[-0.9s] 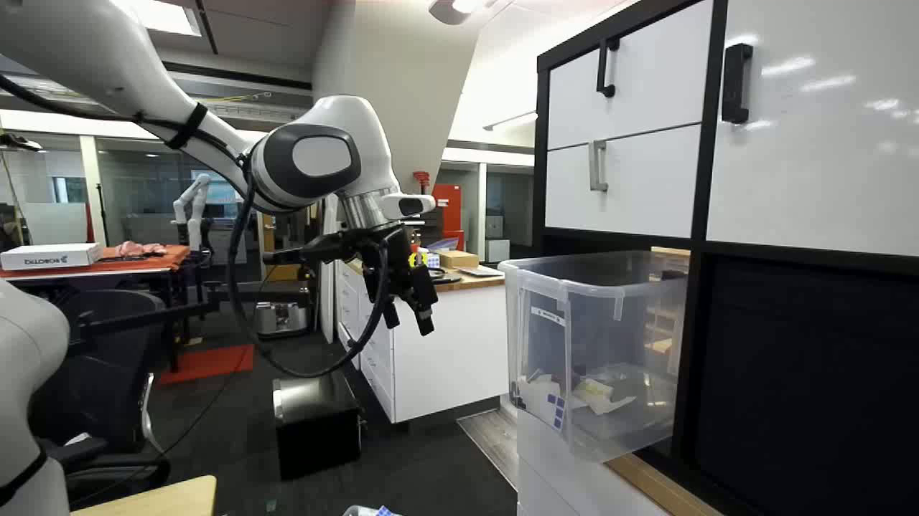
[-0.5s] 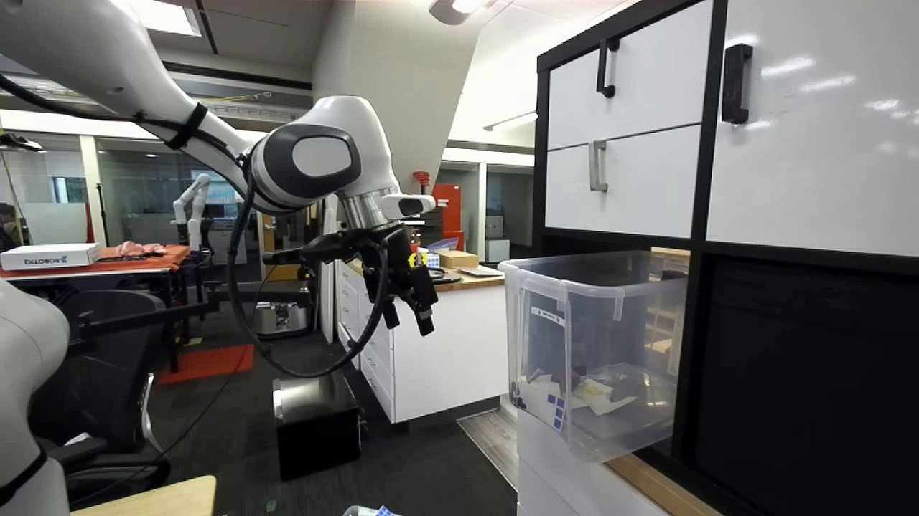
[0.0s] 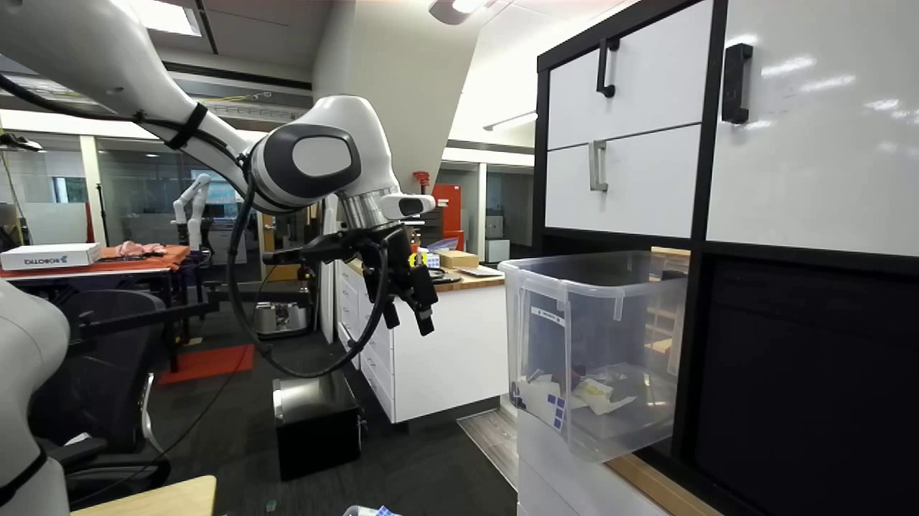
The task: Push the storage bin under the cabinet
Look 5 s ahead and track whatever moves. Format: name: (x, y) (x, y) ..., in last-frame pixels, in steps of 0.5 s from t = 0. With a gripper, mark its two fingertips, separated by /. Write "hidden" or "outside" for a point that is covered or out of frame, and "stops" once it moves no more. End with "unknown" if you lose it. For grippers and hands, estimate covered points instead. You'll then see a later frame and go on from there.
clear plastic storage bin: (597, 348) (597, 348) (597, 348) (597, 348) (597, 348) (598, 348) (602, 348) (608, 346) (613, 341) (617, 337) (623, 335)
black robot gripper: (392, 325)/(427, 333) (392, 325)/(427, 333) (421, 327)/(456, 335) (452, 329)/(488, 338) (482, 331)/(519, 341) (511, 328)/(548, 337) (533, 328)/(570, 335) (546, 326)/(582, 334) (551, 320)/(587, 329) (553, 314)/(588, 322) (560, 311)/(595, 318)

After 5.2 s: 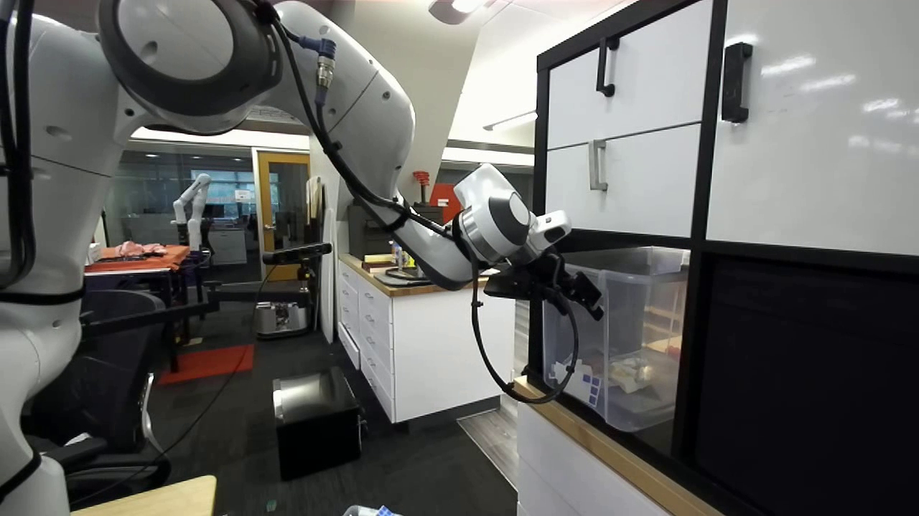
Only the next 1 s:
black robot gripper: (564, 311)/(600, 318) (566, 318)/(599, 325) (542, 329)/(576, 338)

